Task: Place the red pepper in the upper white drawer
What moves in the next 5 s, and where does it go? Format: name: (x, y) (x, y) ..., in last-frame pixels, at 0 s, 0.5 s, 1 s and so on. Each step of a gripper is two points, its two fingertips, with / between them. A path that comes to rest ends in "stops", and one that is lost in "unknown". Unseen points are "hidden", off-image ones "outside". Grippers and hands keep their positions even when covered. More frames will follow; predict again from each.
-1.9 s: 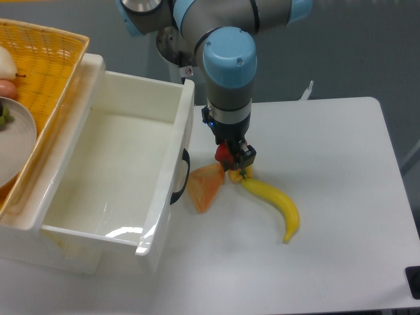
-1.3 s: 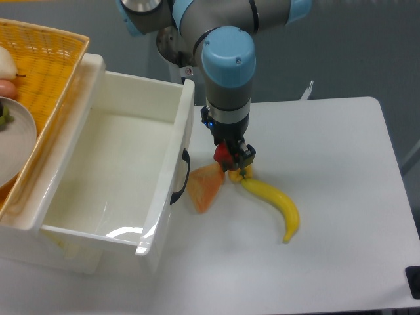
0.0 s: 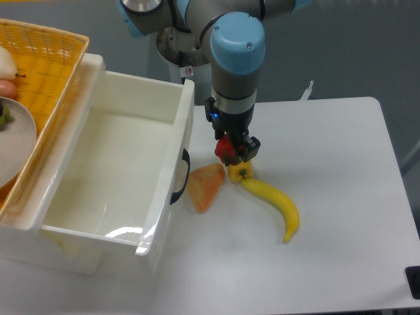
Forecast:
red bell pepper: (229, 150) (228, 150) (224, 152) (219, 152) (211, 142) (194, 134) (160, 129) (139, 126) (136, 124) (131, 128) (125, 133)
gripper: (235, 157)/(221, 141) (235, 157)/(220, 142) (234, 160)/(217, 146) (225, 160)/(205, 148) (226, 145)/(204, 134) (207, 138)/(184, 127) (164, 134)/(141, 123) (146, 132)/(124, 120) (148, 130)/(127, 119) (138, 133)/(118, 121) (132, 141)/(112, 128)

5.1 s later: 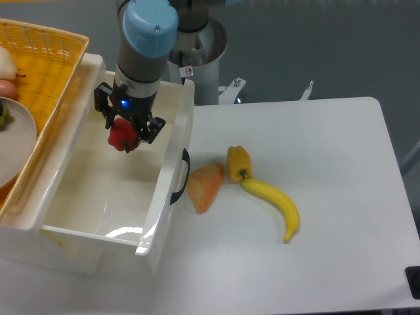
red bell pepper: (124, 135) (122, 137) (121, 138) (121, 139) (121, 139) (121, 140) (122, 141) (122, 142) (128, 150) (137, 156) (140, 150)
gripper: (132, 142)/(112, 129) (132, 145)/(112, 132) (129, 146)/(109, 133) (129, 146)/(109, 133) (129, 147)/(110, 134) (129, 147)/(110, 134) (130, 148)/(110, 135) (132, 150)/(109, 135) (133, 150)/(108, 133) stops

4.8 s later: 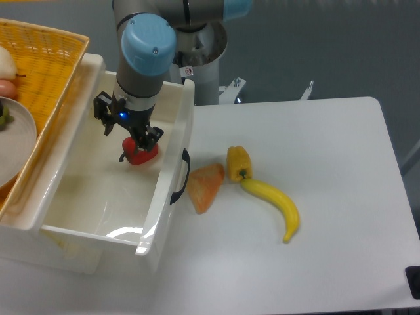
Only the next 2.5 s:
gripper: (135, 150)/(108, 132) (138, 143)/(112, 127) (154, 130)/(129, 112) (168, 120)/(144, 102) (199, 112)/(178, 90) (231, 108)/(210, 87)

